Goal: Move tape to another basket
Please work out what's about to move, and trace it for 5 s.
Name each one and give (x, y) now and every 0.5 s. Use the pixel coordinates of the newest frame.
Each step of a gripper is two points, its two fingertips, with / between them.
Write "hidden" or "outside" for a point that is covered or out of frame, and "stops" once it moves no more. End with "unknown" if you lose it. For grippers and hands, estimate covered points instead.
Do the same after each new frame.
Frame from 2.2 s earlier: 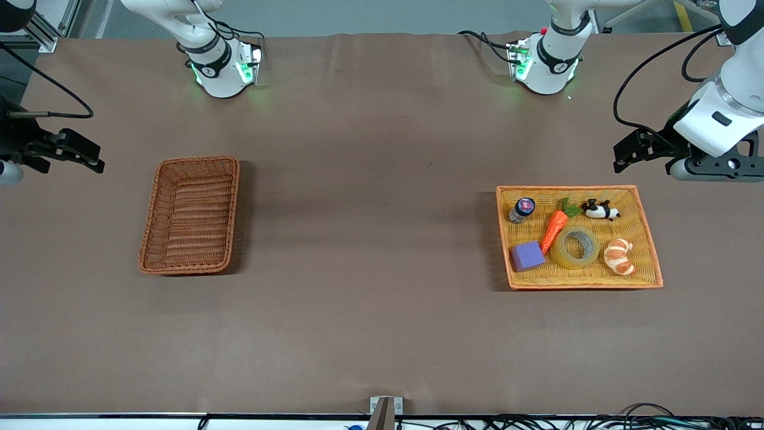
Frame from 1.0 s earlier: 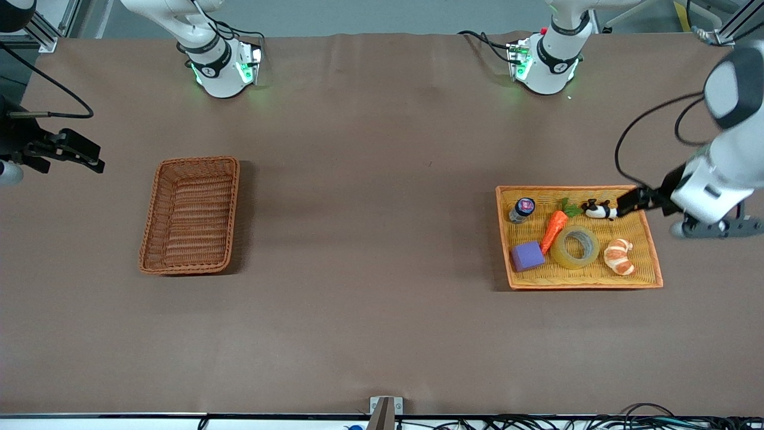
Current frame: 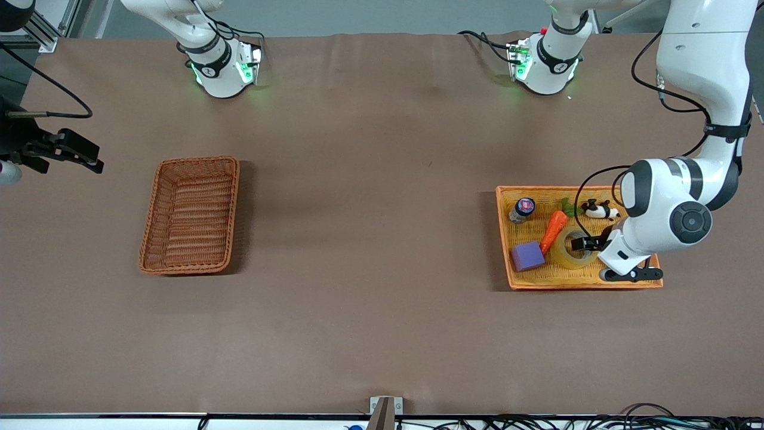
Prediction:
yellow tape roll: (575, 247) (575, 247) (573, 250) (569, 242) (458, 209) (392, 201) (348, 214) (342, 223) stops
robot's left gripper: (576, 248)/(608, 246) (569, 244)/(598, 243) (587, 247)/(594, 247) (586, 240)/(594, 240) (475, 208)/(483, 208) (393, 187)/(401, 188) (358, 210)/(365, 211) (349, 218)/(356, 220) (340, 217)/(365, 221) (372, 211)/(408, 217) (455, 207)/(498, 215)
robot's right gripper: (49, 168)/(99, 168) (49, 168)/(99, 168) (49, 168)/(99, 168) (49, 168)/(99, 168) (49, 168)/(99, 168) (48, 168)/(99, 169) (48, 169)/(99, 169) (52, 172)/(102, 172) (53, 172)/(103, 172) (100, 188)/(148, 183) (200, 207)/(241, 203)

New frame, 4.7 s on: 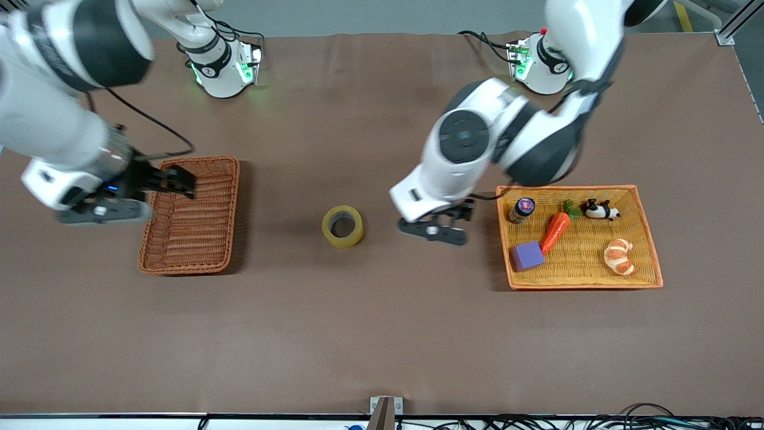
yellow tape roll: (343, 227) (343, 227) (343, 227) (343, 227) (343, 227) (343, 227) (343, 227) (342, 227) (331, 233) (291, 236) (203, 226)
robot's left gripper: (412, 208)/(451, 217) (497, 207)/(543, 212) (596, 185)/(644, 189) (613, 164)/(656, 164) (608, 174)/(655, 174) (610, 179)/(656, 179) (605, 180)/(651, 180) (598, 179)/(644, 180) (611, 180)/(659, 180) stops
robot's right gripper: (147, 199)/(192, 195) (237, 212)/(275, 210) (285, 216)/(319, 214) (308, 225)/(340, 220) (311, 233)/(341, 227) (310, 234)/(340, 228) (312, 235)/(338, 229) (321, 235)/(329, 233) (311, 239)/(318, 238) (266, 240)/(275, 240) (174, 233)/(184, 232)

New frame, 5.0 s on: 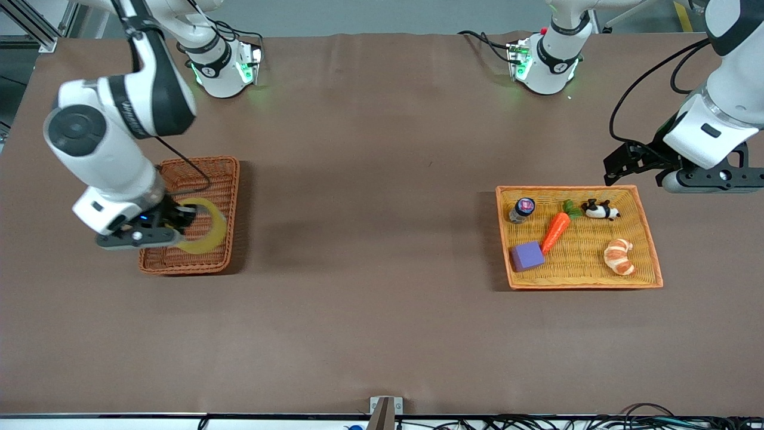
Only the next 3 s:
robot's right gripper: (170, 231)/(180, 231) (152, 223)/(161, 222) (170, 220)/(178, 219) (170, 223)/(183, 220) (137, 229)/(173, 223) (85, 215)/(131, 212) (31, 180)/(84, 181)

